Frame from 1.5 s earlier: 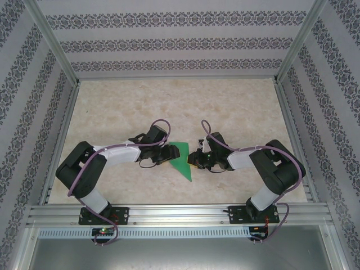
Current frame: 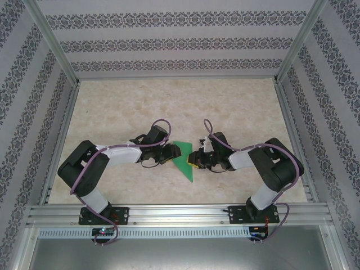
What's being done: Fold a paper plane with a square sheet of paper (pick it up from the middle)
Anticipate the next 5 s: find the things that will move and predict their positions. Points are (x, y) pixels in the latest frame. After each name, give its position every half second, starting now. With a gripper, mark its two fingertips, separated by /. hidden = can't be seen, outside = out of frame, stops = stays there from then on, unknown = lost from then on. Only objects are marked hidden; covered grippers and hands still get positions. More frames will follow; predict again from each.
green folded paper: (182, 157) (183, 157) (185, 157) (186, 155) (185, 155) (184, 154) (183, 153) (180, 152) (177, 152) stops
robot's left gripper: (172, 159)/(180, 155) (172, 161)/(179, 158) (178, 159)/(181, 157) (179, 156)/(179, 156) (178, 155)/(179, 154) (178, 155)/(179, 154) (178, 155)/(179, 154) (176, 155)/(179, 153) (161, 144)/(169, 139) (161, 146)/(168, 140) (164, 148)/(171, 142)
robot's right gripper: (186, 162)/(188, 164) (186, 162)/(187, 163) (186, 161)/(188, 163) (190, 157)/(195, 159) (190, 169)/(197, 164) (181, 172)/(187, 166) (185, 167)/(187, 165) (185, 165)/(185, 165) (181, 165)/(181, 165) stops

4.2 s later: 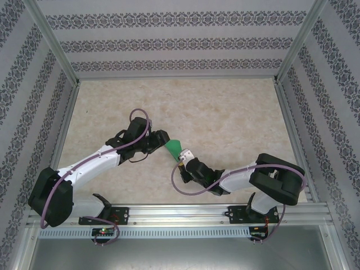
robot's left gripper: (160, 144)/(168, 139) (161, 146)/(169, 141) (166, 151)/(174, 146) (178, 153)/(185, 149) (180, 153)/(187, 149) (179, 153)/(187, 149) (179, 149)/(187, 145) (181, 154)/(189, 150) stops
robot's right gripper: (180, 165)/(180, 165) (180, 163)/(180, 163) (181, 162)/(181, 162) (181, 162)/(181, 162) (180, 161)/(181, 161) (184, 162)/(184, 162) (184, 161)/(184, 161) (184, 161)/(184, 161) (186, 162)/(187, 163) (192, 164)/(193, 165) (186, 160)/(186, 160)

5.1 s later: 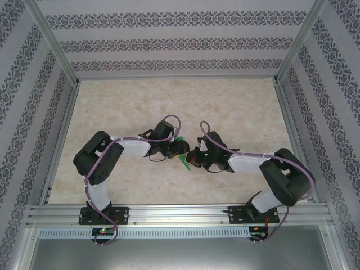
robot's right gripper: (185, 161)/(185, 161) (184, 163)/(184, 163) (186, 165)/(186, 165) (183, 165)/(183, 165) (185, 170)/(185, 170) (189, 172)/(189, 172) (183, 164)/(183, 164) (186, 166)/(186, 166) (183, 162)/(183, 162) stops

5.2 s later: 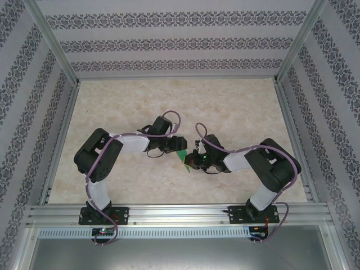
robot's left gripper: (178, 149)/(186, 147) (174, 140)/(182, 138) (167, 129)/(175, 127) (177, 139)/(181, 138) (180, 150)/(183, 149) (170, 142)/(174, 141) (166, 132)/(170, 131) (180, 146)/(184, 145) stops

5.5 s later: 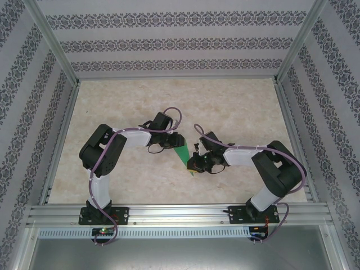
robot's left gripper: (179, 145)/(183, 144) (179, 145)/(183, 144) (179, 145)/(183, 144) (178, 145)/(183, 144) (170, 137)/(179, 136) (169, 143)/(182, 143) (173, 145)/(186, 146) (171, 147)/(183, 148) (171, 148)/(185, 149) (171, 149)/(185, 150) (169, 152)/(176, 152)
robot's right gripper: (187, 169)/(188, 170) (188, 172)/(189, 172) (187, 175)/(188, 175) (187, 175)/(187, 175) (193, 160)/(197, 161) (205, 148)/(214, 151) (211, 150)/(221, 156) (211, 151)/(221, 158) (205, 152)/(217, 159) (200, 151)/(212, 157) (196, 150)/(207, 156)

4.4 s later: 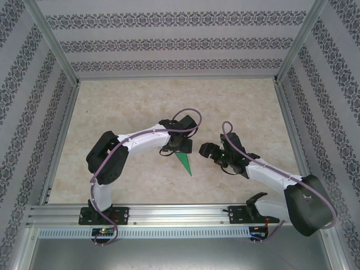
green folded paper: (181, 154) (181, 155) (180, 157) (180, 157) (180, 157) (180, 157) (180, 157) (184, 151) (190, 144) (187, 148) (187, 149)
robot's left gripper: (170, 149)/(186, 150) (169, 151)/(177, 152) (168, 155)/(168, 155) (169, 154)/(169, 154) (169, 154)/(169, 154) (169, 154)/(169, 154) (169, 154)/(169, 154) (168, 149)/(173, 148) (160, 142)/(166, 142) stops
robot's right gripper: (201, 151)/(212, 157) (198, 149)/(209, 156) (189, 152)/(198, 156) (179, 155)/(188, 158) (176, 159)/(184, 161) (177, 159)/(182, 161) (179, 161)/(182, 162) (186, 156)/(186, 156) (190, 149)/(191, 149) (189, 153)/(191, 153) (188, 155)/(192, 155)

